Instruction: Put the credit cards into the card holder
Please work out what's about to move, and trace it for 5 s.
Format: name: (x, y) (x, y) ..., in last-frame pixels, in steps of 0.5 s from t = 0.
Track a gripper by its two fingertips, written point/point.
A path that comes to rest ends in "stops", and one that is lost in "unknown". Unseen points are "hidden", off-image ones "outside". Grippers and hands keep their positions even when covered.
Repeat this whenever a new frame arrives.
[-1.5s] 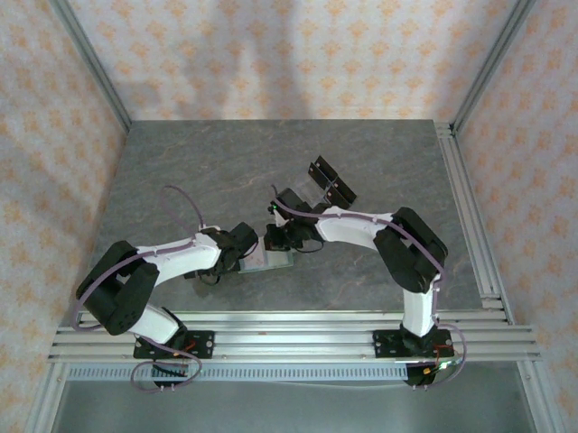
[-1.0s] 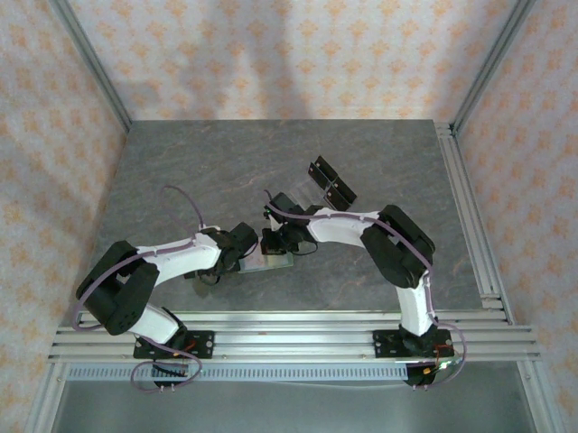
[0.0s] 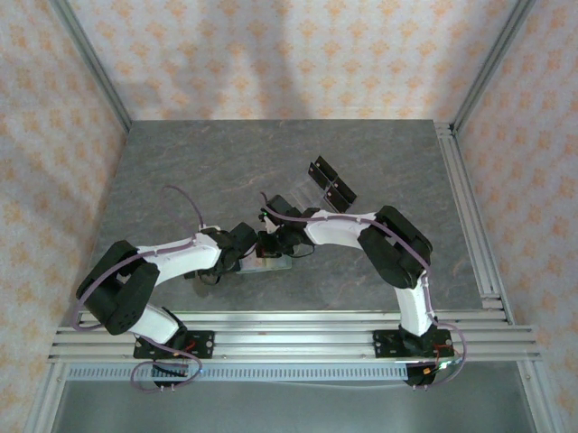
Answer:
green card holder: (264, 253) (264, 253) (264, 253) (264, 253) (261, 253) (265, 253) (275, 253) (283, 253) (287, 253) (279, 253) (274, 253)
pink credit card: (253, 253) (253, 253) (253, 253) (253, 253) (251, 253) (254, 252) (266, 252) hidden hidden hidden hidden
robot's left gripper: (192, 267)/(224, 262) (195, 261)/(227, 253) (214, 252)/(245, 242) (226, 252)/(256, 243) (232, 251)/(261, 242) (238, 242)/(267, 231) (263, 240)/(292, 232) (277, 239)/(307, 232) (299, 240)/(329, 234) (311, 231)/(342, 229) (224, 229)/(255, 219)
robot's right gripper: (259, 255)/(259, 255) (260, 247)/(268, 247) (290, 242)/(305, 241) (303, 243)/(303, 243) (300, 245)/(301, 245) (299, 246)/(300, 246) (302, 246)/(303, 246) (314, 247)/(319, 248) (335, 249)/(348, 251) (348, 245)/(362, 248) (309, 240)/(322, 242)

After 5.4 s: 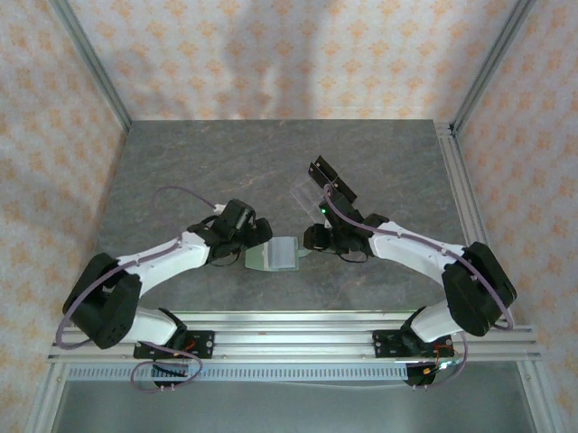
green card holder: (274, 253) (283, 253) (290, 252) stops
robot's left gripper: (236, 242)/(265, 231) (262, 240)/(290, 231) (287, 240)/(316, 233) (292, 244)/(320, 237) (291, 244)/(319, 236) (289, 242)/(319, 234) (280, 226)/(312, 219) (245, 249)/(276, 246) (250, 260)/(279, 258) (251, 265)/(281, 265) (252, 266)/(281, 266)
robot's right gripper: (307, 242)/(320, 244) (307, 242)/(320, 244) (324, 247)/(335, 249) (317, 259)/(317, 259) (304, 259)/(305, 259) (308, 261)/(309, 261) (308, 260)/(308, 260) (307, 262)/(307, 262) (307, 262)/(307, 262) (307, 262)/(307, 262) (305, 237)/(309, 238)

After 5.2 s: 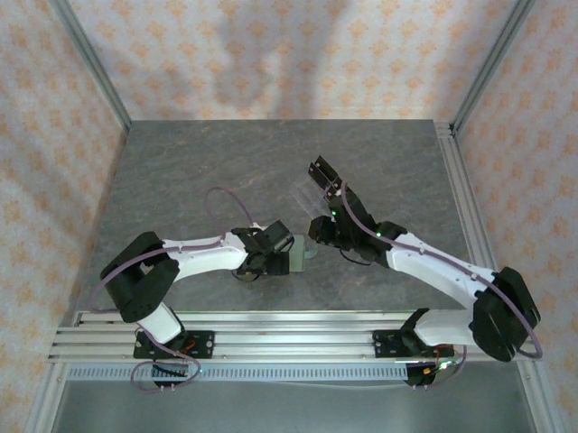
robot's right gripper: (312, 229)/(318, 231) (317, 247)/(323, 248) (315, 247)/(320, 248) (316, 247)/(319, 247) (317, 248)/(317, 248) (301, 242)/(301, 243) (296, 245)/(296, 245) (296, 248)/(296, 248) stops

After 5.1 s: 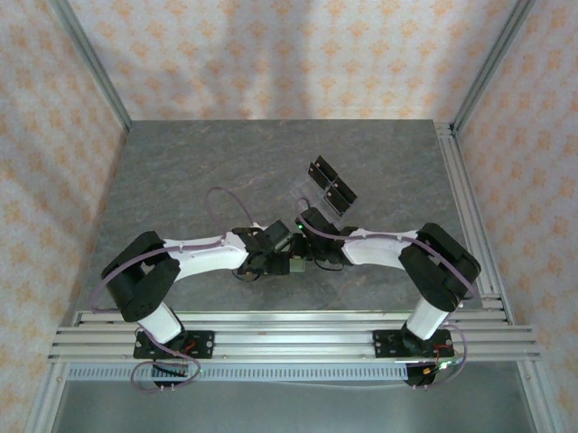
green card holder: (291, 253) (291, 253) (291, 253) (291, 253) (289, 255) (289, 257) (291, 259) (292, 260) (302, 268) (306, 272) (306, 272)
robot's left gripper: (252, 266)/(281, 266) (252, 266)/(281, 266) (250, 267)/(279, 267) (247, 267)/(277, 266) (238, 255)/(268, 252) (238, 263)/(268, 261) (243, 268)/(272, 268) stops
robot's right gripper: (294, 252)/(294, 252) (295, 255)/(296, 255) (293, 256)/(293, 256) (291, 255)/(292, 255) (291, 257)/(292, 257) (291, 257)/(291, 257) (294, 262)/(294, 262) (292, 259)/(292, 259) (290, 268)/(301, 268) (310, 264)/(327, 266) (320, 280)/(334, 283)

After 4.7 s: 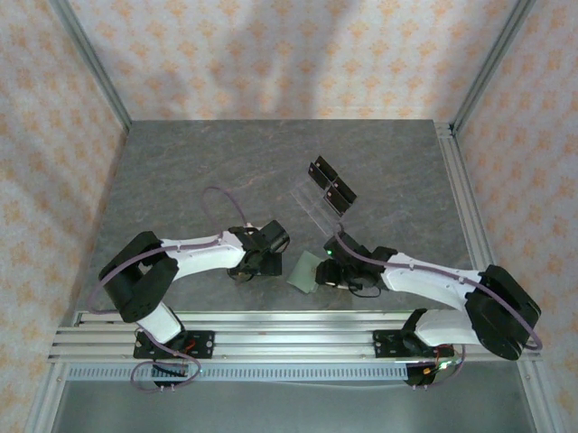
green card holder: (306, 272) (304, 270) (296, 262) stops
robot's left gripper: (244, 267)/(273, 267) (244, 267)/(273, 267) (245, 267)/(274, 268) (250, 262)/(280, 262) (250, 256)/(280, 256) (255, 265)/(284, 267) stops
robot's right gripper: (321, 277)/(337, 280) (322, 280)/(333, 283) (300, 257)/(306, 259) (304, 251)/(316, 253) (308, 253)/(320, 254) (309, 251)/(314, 251) (315, 252)/(315, 252) (306, 249)/(306, 249) (302, 253)/(302, 253) stops

